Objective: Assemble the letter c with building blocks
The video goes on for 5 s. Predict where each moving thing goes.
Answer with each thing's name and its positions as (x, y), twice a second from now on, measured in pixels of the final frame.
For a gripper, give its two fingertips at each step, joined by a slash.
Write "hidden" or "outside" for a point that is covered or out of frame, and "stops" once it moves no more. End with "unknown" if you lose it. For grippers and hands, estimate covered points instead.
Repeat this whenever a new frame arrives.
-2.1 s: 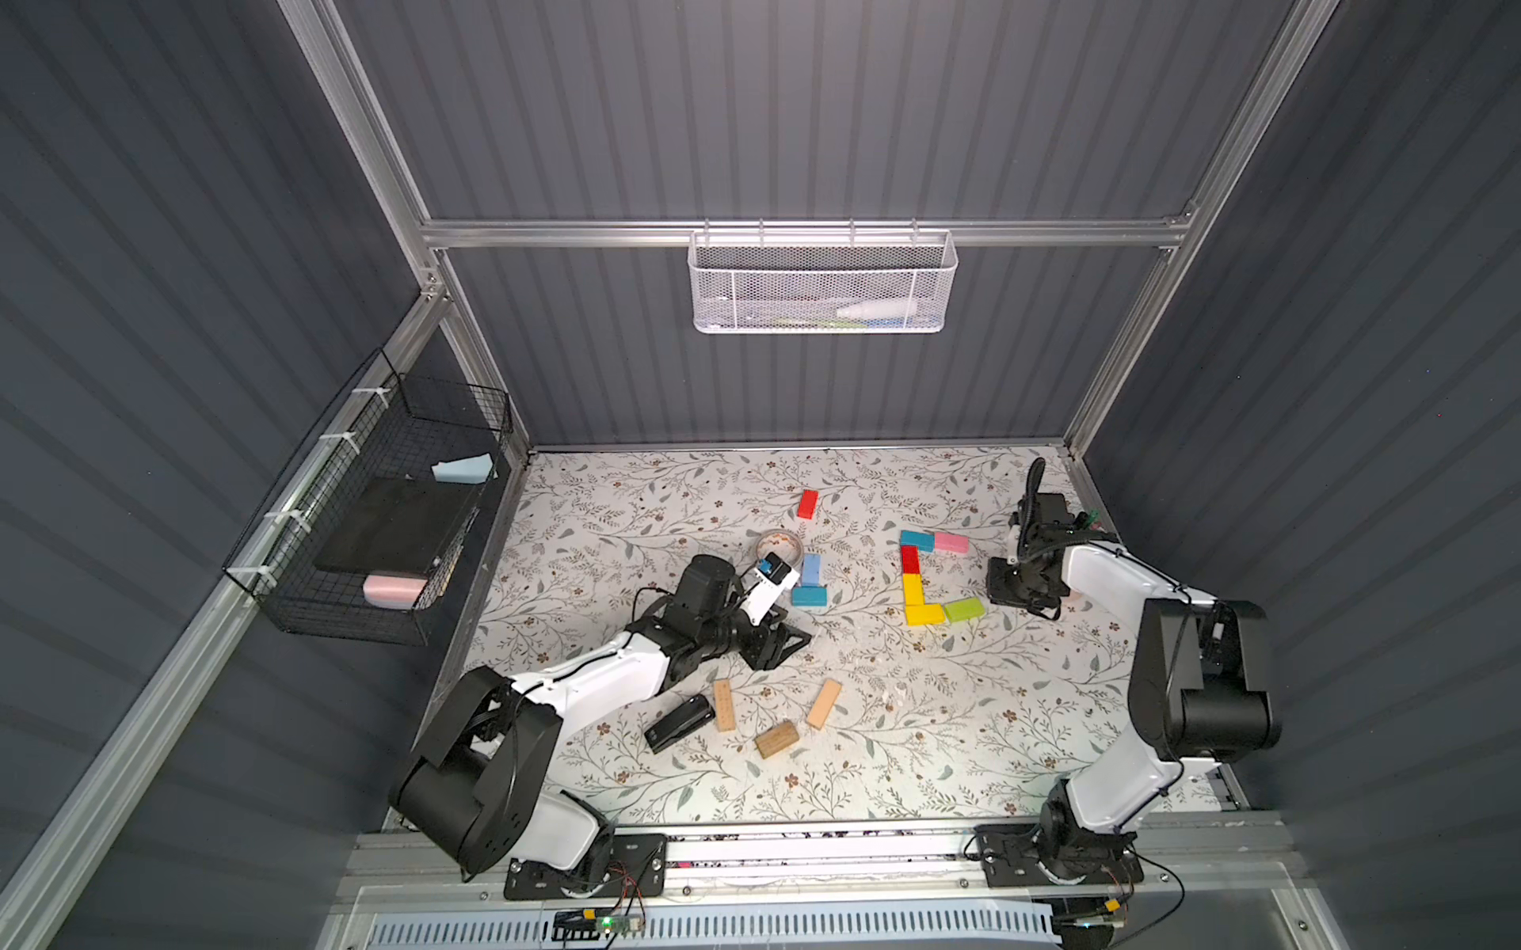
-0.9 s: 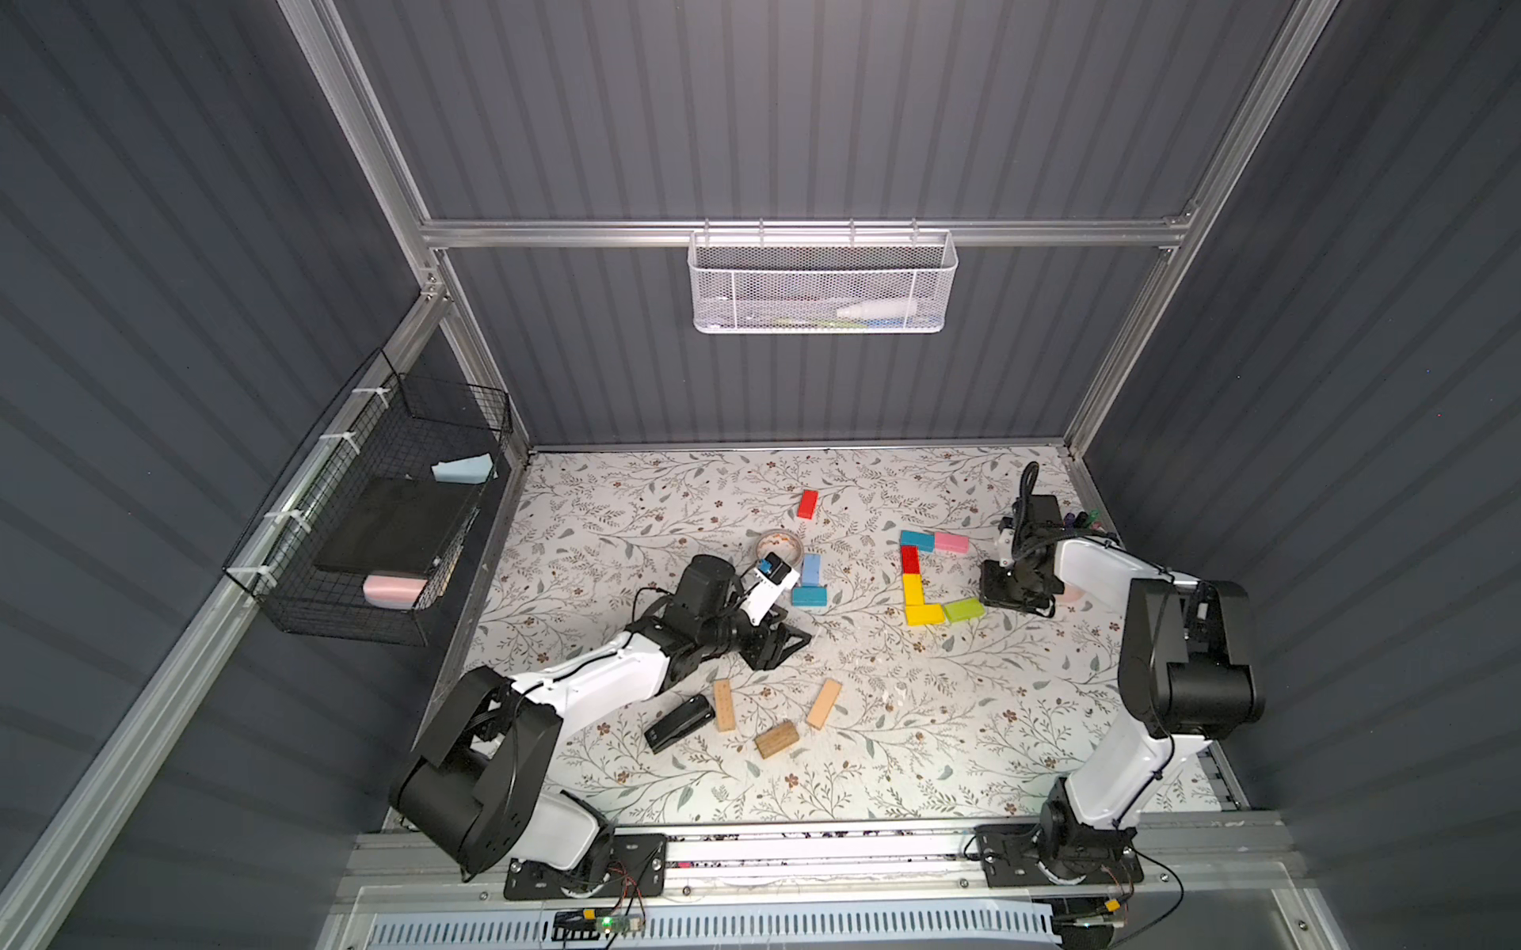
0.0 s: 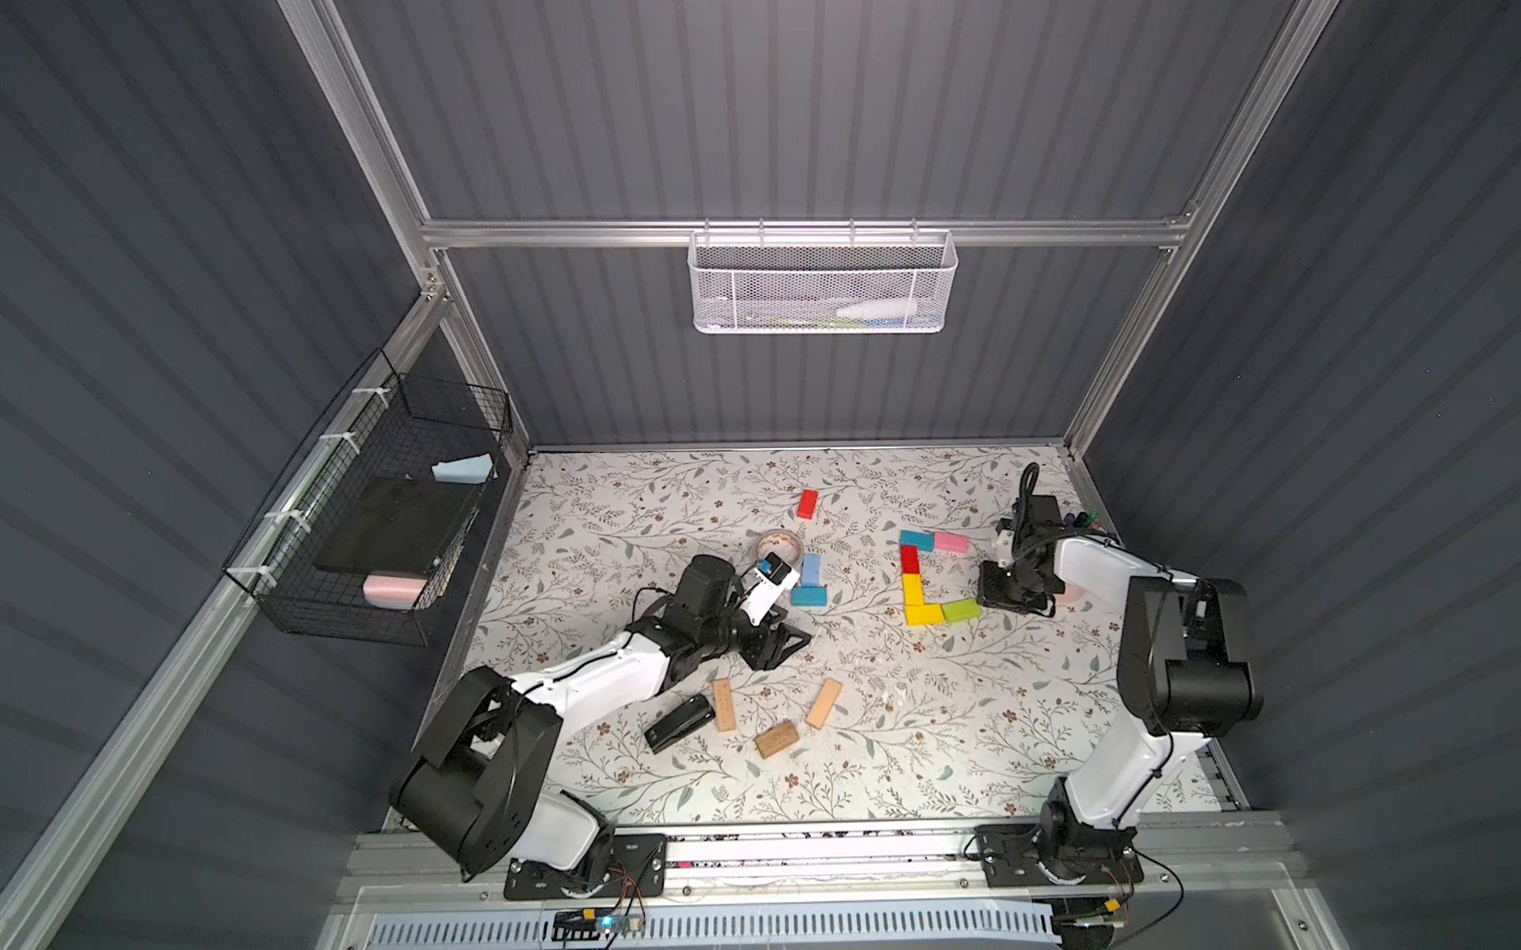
left gripper: (806, 644)/(810, 634) (806, 644)/(810, 634) (804, 640)/(809, 630) (795, 622)/(797, 609) (777, 603)/(779, 588) (763, 618)/(760, 604) (755, 640)/(738, 629) (751, 657)/(722, 653) (743, 675)/(710, 675) (741, 688)/(709, 690) (737, 696)/(715, 696)
right gripper: (979, 603)/(979, 594) (979, 606)/(979, 596) (982, 583)/(980, 574) (953, 581)/(951, 571) (936, 588)/(933, 579) (929, 599)/(927, 589) (920, 611)/(918, 598) stops

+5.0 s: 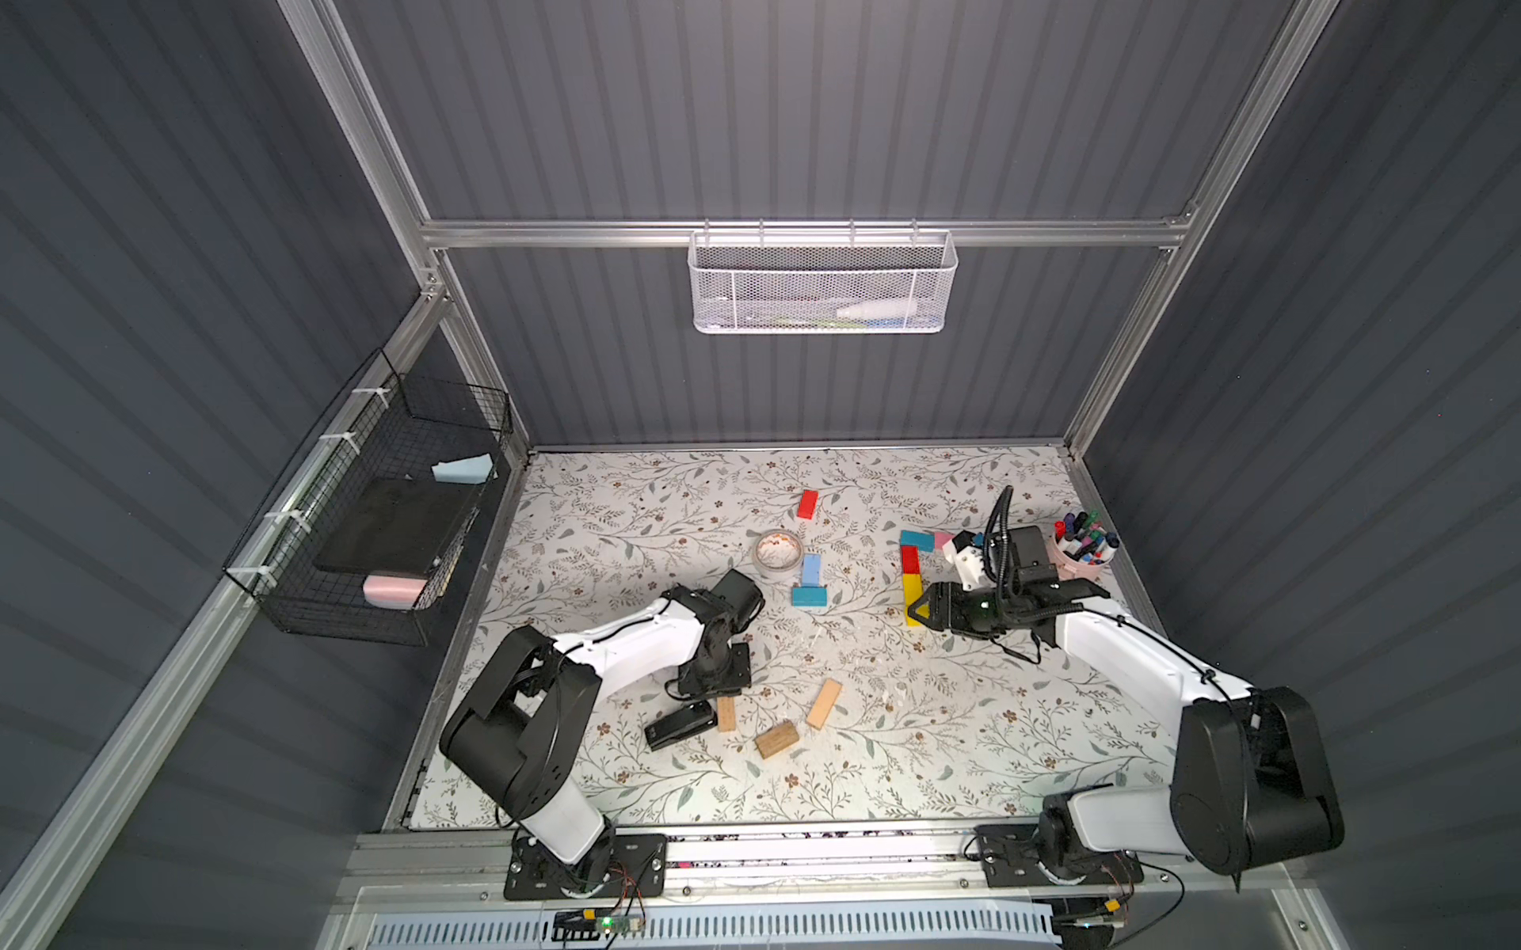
narrow light wooden block: (727, 708) (729, 681) (731, 654) (734, 638) stops
left gripper: (737, 696)/(715, 696) (739, 668)/(718, 669) (741, 640)/(721, 642) (744, 625)/(724, 626) (748, 617)/(727, 617) (751, 611)/(721, 611) (743, 633)/(726, 618) (745, 647)/(732, 626) (749, 651)/(737, 629) (749, 649)/(737, 628) (738, 642)/(726, 623)
right gripper: (910, 617)/(910, 603) (904, 618)/(905, 604) (898, 619)/(900, 605) (889, 620)/(891, 605) (877, 620)/(879, 604) (848, 614)/(850, 596) (813, 611)/(815, 586) (803, 609)/(805, 583) (801, 608)/(803, 582) (798, 607)/(801, 586) (779, 613)/(782, 592)

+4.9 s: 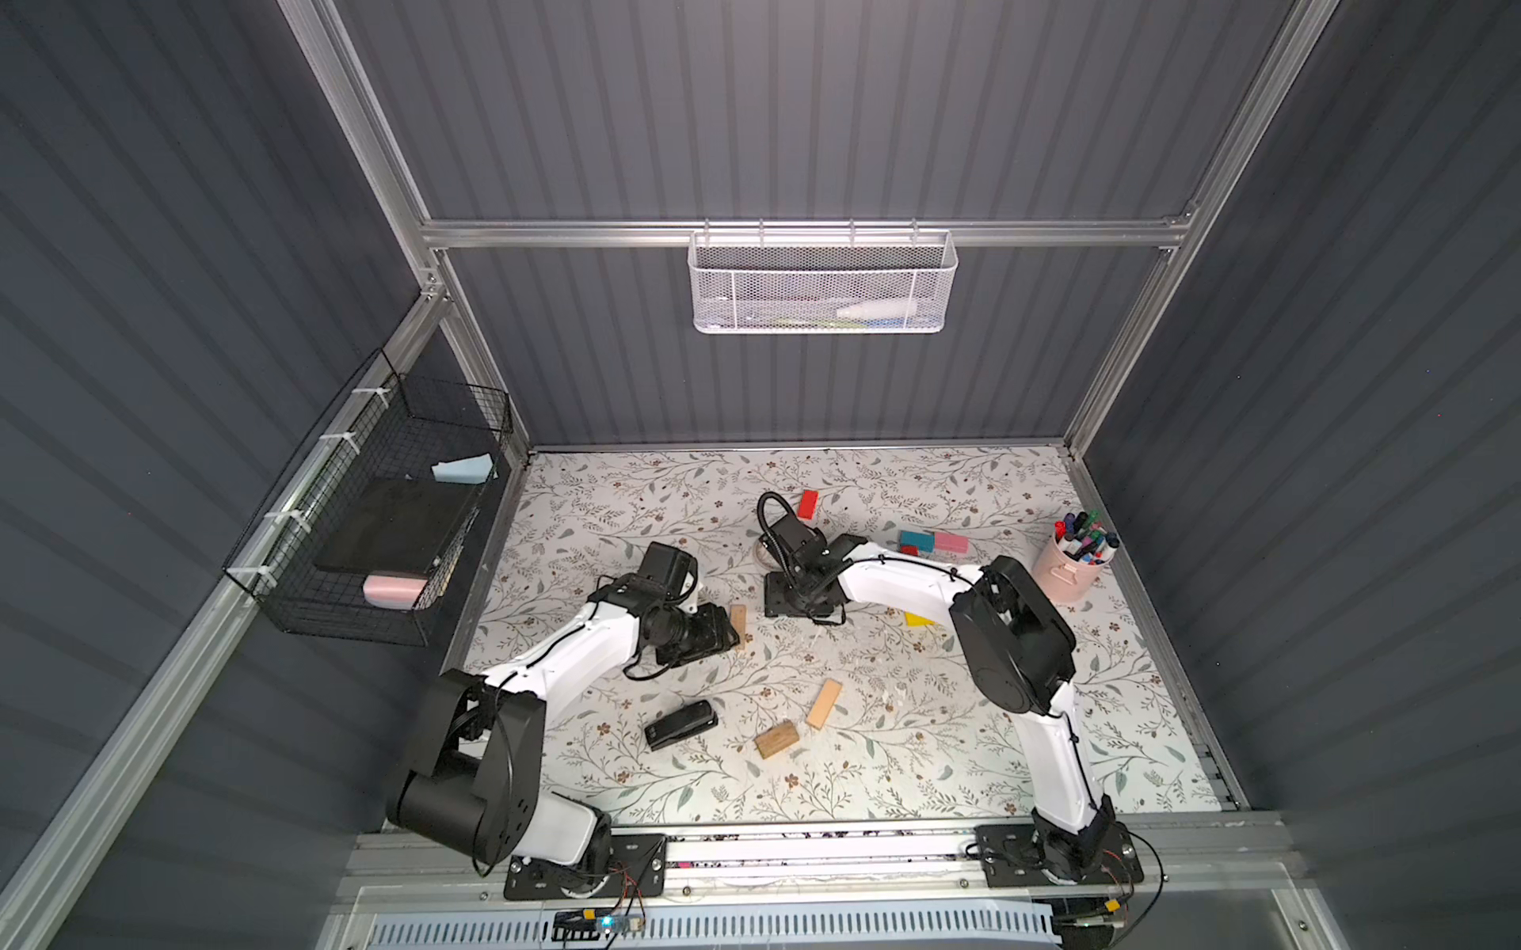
left gripper: (739, 641)/(727, 622) (730, 644)/(718, 625) (724, 646)/(712, 627) (722, 646)/(711, 627) (722, 645)/(711, 626) (722, 644)/(711, 625) (723, 643)/(711, 624) (729, 636)/(717, 617) (735, 639)/(722, 621) (771, 660)/(752, 648) (793, 678)/(774, 667)
right gripper: (782, 615)/(784, 594) (762, 603)/(764, 581) (748, 597)/(750, 576) (743, 601)/(745, 580) (741, 605)/(744, 583) (740, 607)/(742, 581) (752, 602)/(754, 576) (794, 609)/(797, 583) (814, 603)/(817, 577) (836, 621)/(838, 600) (861, 634)/(863, 616)

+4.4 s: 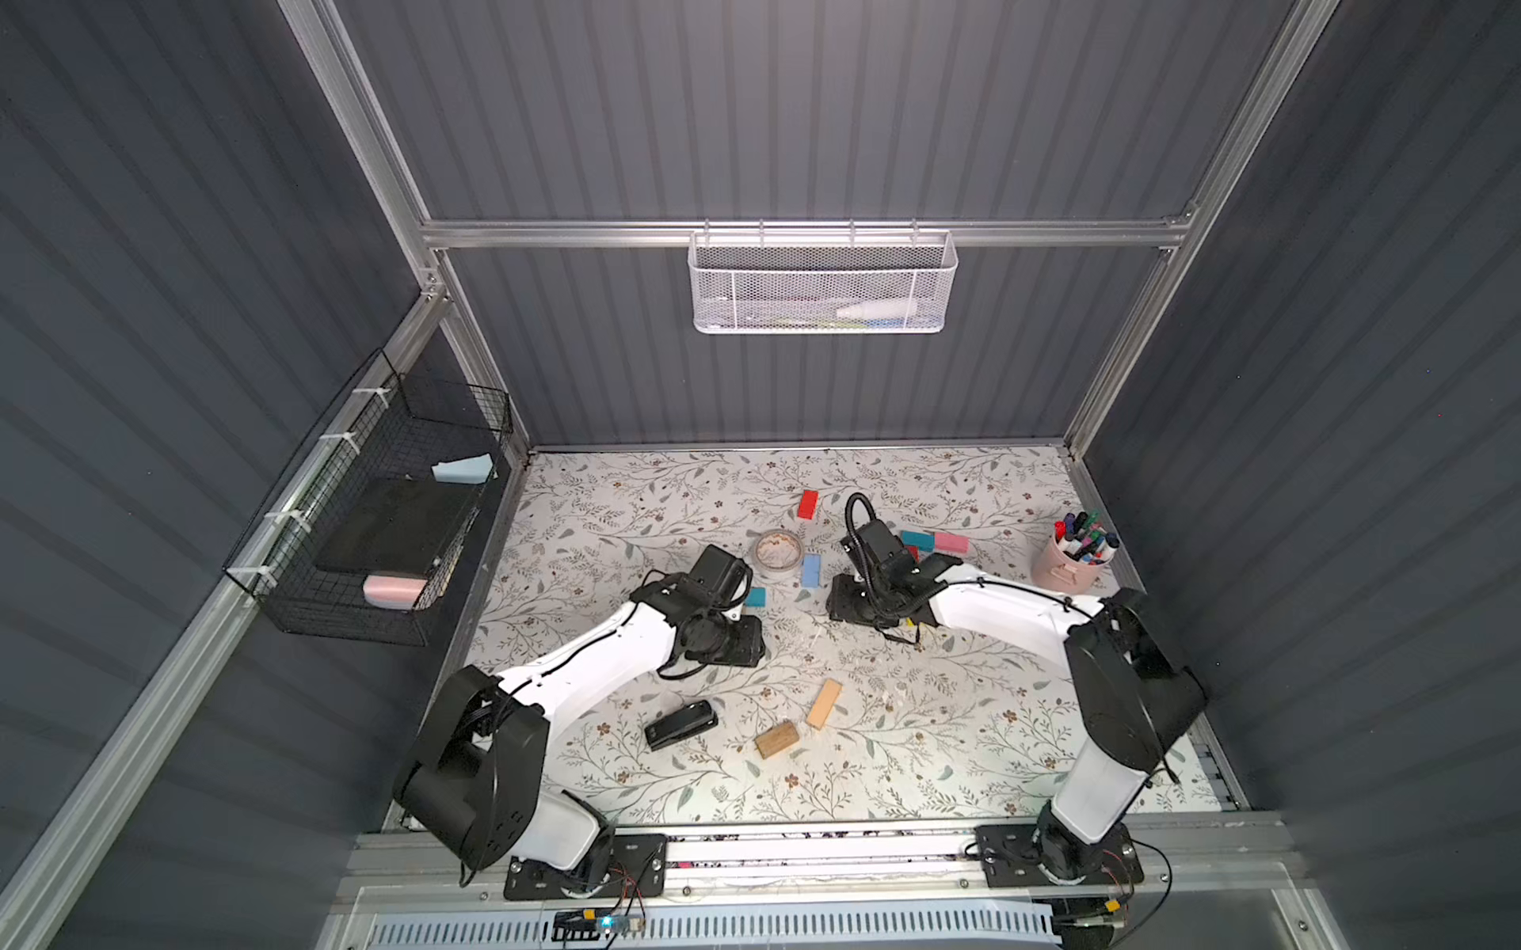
narrow light wooden block: (822, 703) (822, 704) (822, 705) (822, 705) (787, 692) (751, 678) (732, 671) stops
left gripper: (765, 655)/(746, 644) (787, 673)/(768, 662) (810, 690)/(791, 680) (832, 708)/(813, 698) (797, 693)/(777, 687) (762, 679)/(741, 676) (743, 670)/(722, 670) stops
right gripper: (829, 617)/(832, 596) (855, 630)/(856, 612) (880, 643)/(881, 628) (905, 655)/(905, 644) (895, 660)/(895, 648) (884, 665)/(884, 653) stops

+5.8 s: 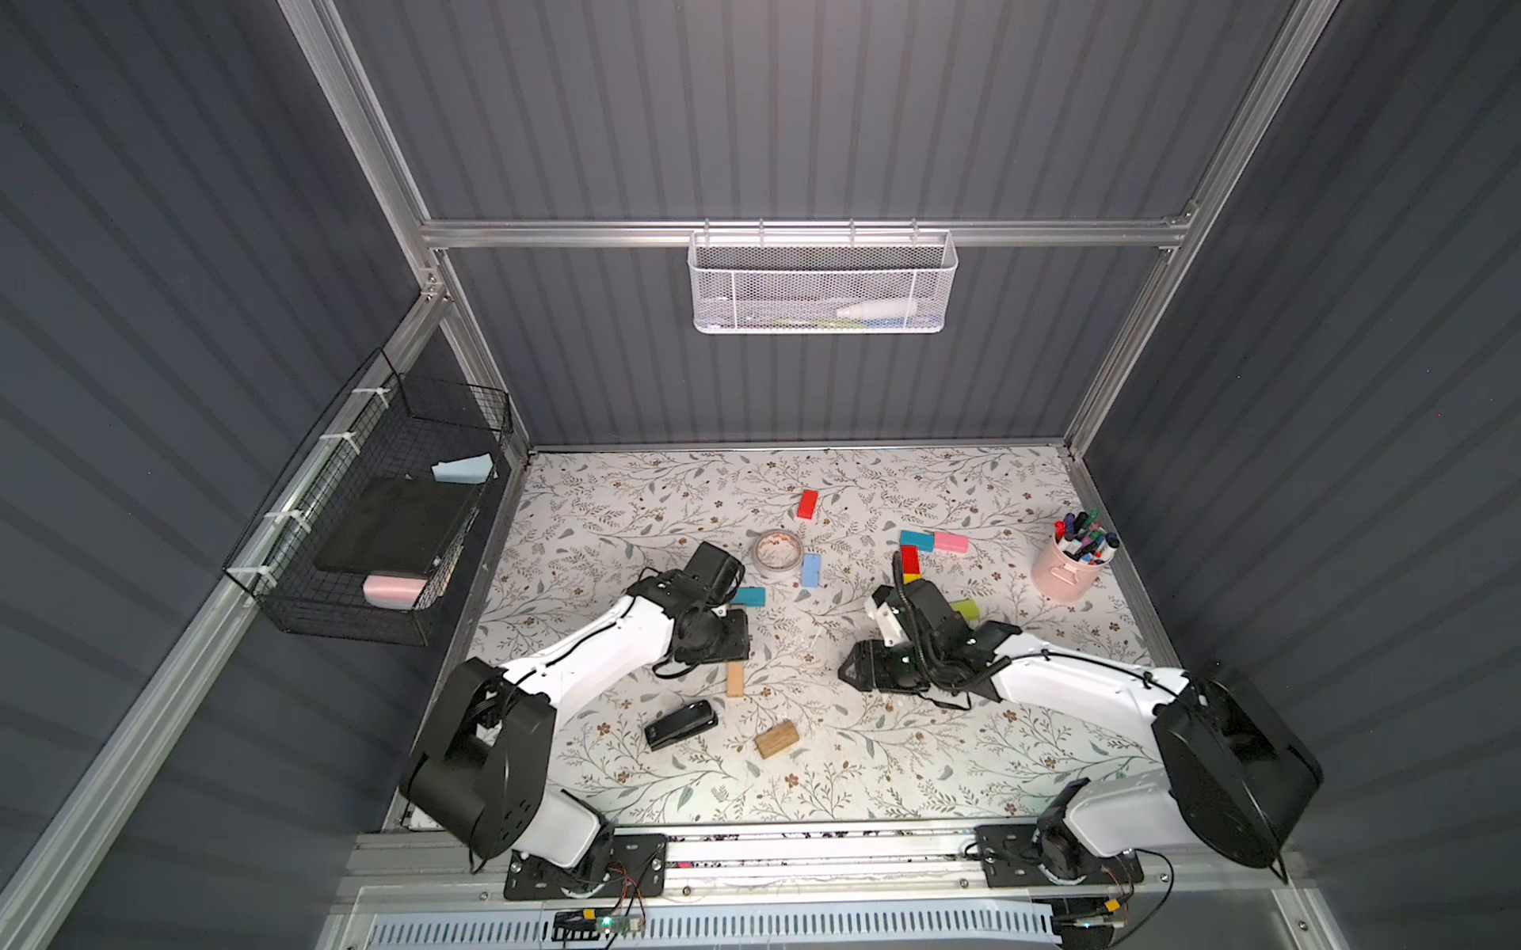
left gripper: (749, 655)/(720, 653) (728, 646)/(717, 627) (722, 636)/(711, 617) stops
right gripper: (841, 682)/(841, 665) (789, 715)/(784, 693) (768, 750)/(758, 724) (766, 758)/(754, 736) (758, 755)/(749, 733) (749, 749)/(744, 725) (740, 738)/(738, 714) (737, 730)/(737, 706) stops

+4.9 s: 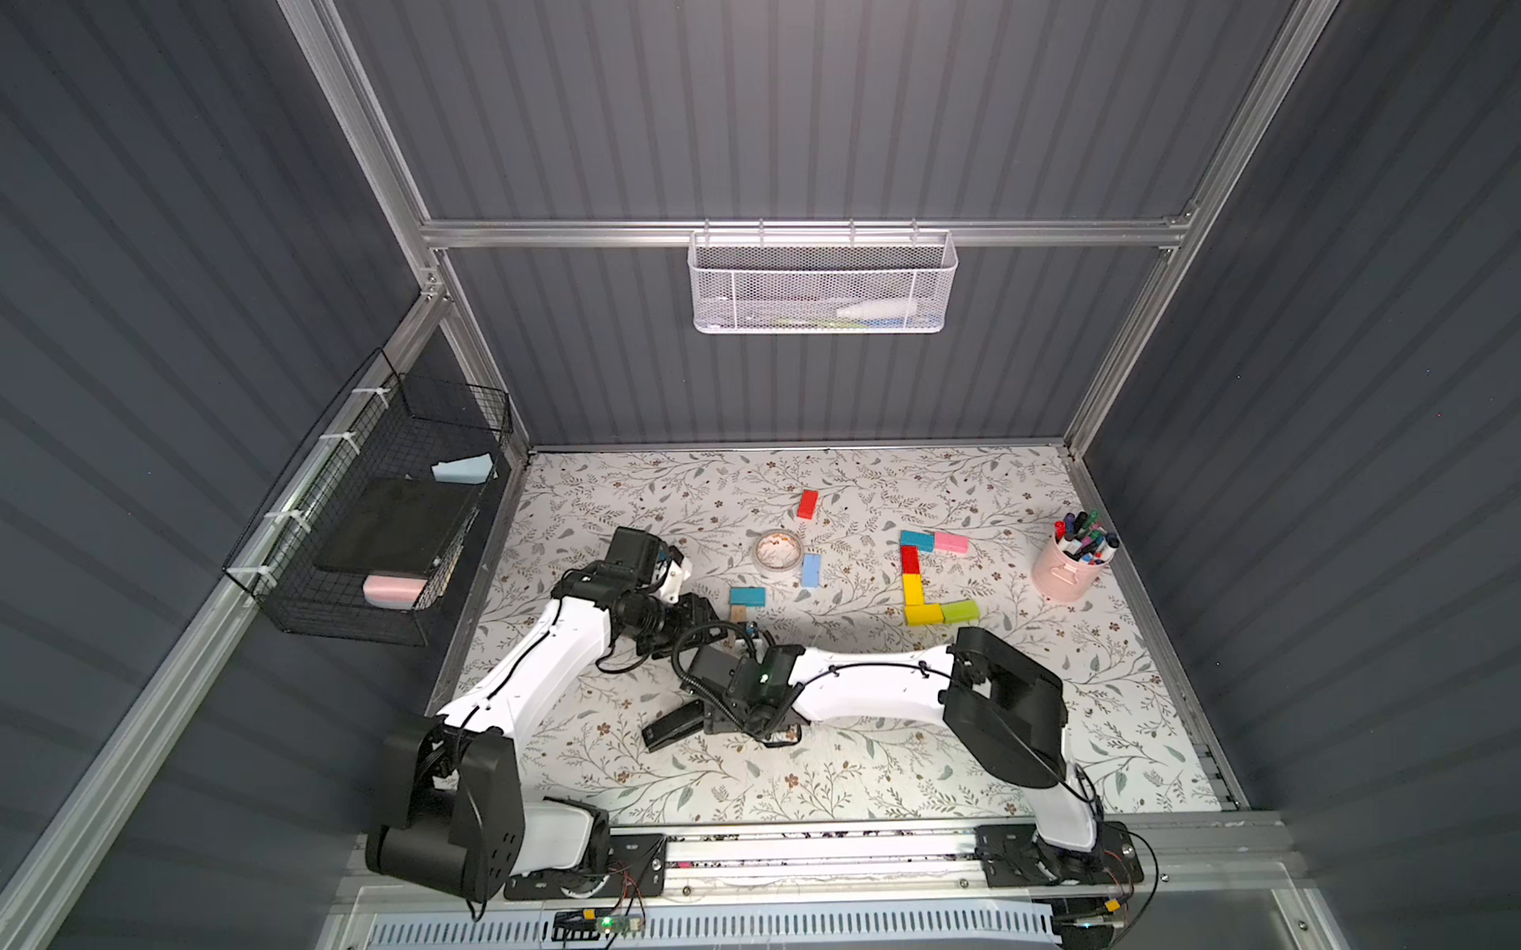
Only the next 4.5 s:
right gripper: (734, 722)/(734, 698) (734, 722)/(734, 698) (735, 722)/(735, 697) (737, 722)/(737, 695) (739, 722)/(739, 693) (744, 719)/(745, 686) (771, 689)/(774, 659) (798, 660)/(804, 632) (822, 625)/(829, 600) (829, 591)/(837, 568)

